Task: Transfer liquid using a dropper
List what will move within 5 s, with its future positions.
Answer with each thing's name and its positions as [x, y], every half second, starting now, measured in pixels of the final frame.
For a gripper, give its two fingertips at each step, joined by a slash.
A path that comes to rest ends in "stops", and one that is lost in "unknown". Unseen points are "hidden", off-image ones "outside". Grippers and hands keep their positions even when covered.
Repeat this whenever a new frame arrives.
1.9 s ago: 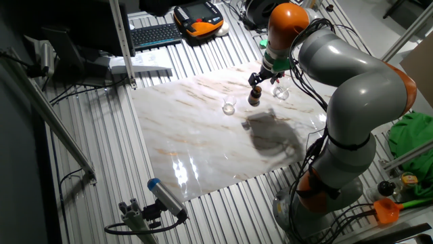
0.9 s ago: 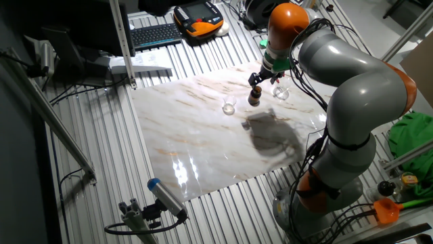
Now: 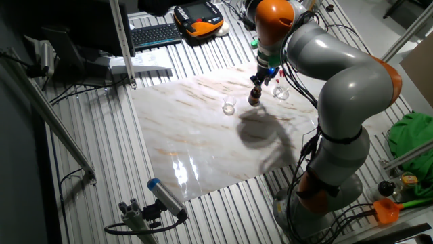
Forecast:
gripper: [258, 88]/[265, 84] [261, 86]/[262, 86] [262, 86]/[262, 86] [263, 85]/[265, 84] [268, 83]/[270, 82] [270, 83]/[271, 82] [270, 83]/[270, 83] [270, 81]/[274, 79] [277, 79]/[282, 77] [273, 79]/[278, 77] [272, 82]/[277, 79]

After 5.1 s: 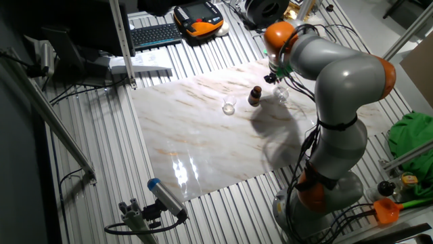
gripper: [273, 82]/[278, 80] [274, 83]/[279, 81] [274, 83]/[279, 81] [273, 83]/[278, 80] [273, 82]/[278, 80] [274, 81]/[276, 80] [275, 78]/[277, 77] [276, 76]/[278, 75] [275, 73]/[276, 72] [273, 74]/[274, 73] [271, 75]/[273, 75]

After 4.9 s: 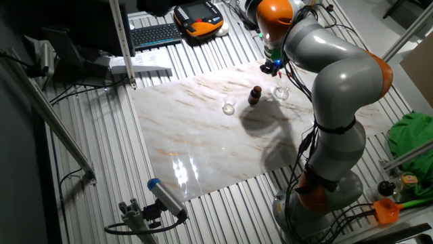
glass dropper with red bulb: [275, 81] [275, 82] [275, 82] [275, 82] [273, 81] [268, 78] [264, 78] [259, 78] [256, 81] [256, 85] [256, 89]
gripper: [271, 74]/[273, 74] [271, 76]/[273, 76] [271, 77]/[273, 76] [271, 77]/[273, 76] [271, 77]/[273, 76] [266, 72]/[267, 71] [259, 71]/[261, 71] [254, 72]/[256, 72] [252, 75]/[254, 75] [252, 79]/[254, 79] [254, 83]/[256, 83]

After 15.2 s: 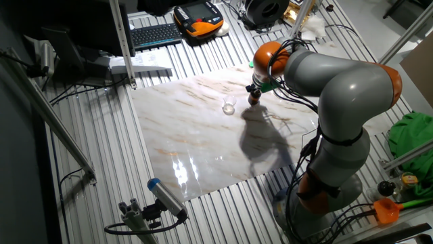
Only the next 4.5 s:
glass dropper with red bulb: [256, 96] [256, 95] [256, 92] [256, 89] [255, 87] [253, 85] [250, 83] [248, 84] [243, 86] [242, 88]
gripper: [254, 90]/[256, 89] [254, 90]/[256, 89] [255, 88]/[256, 88] [255, 85]/[256, 84] [253, 82]/[255, 81] [252, 80]/[254, 79] [249, 78]/[251, 77] [245, 78]/[247, 78] [241, 80]/[242, 79] [240, 82]/[242, 81]

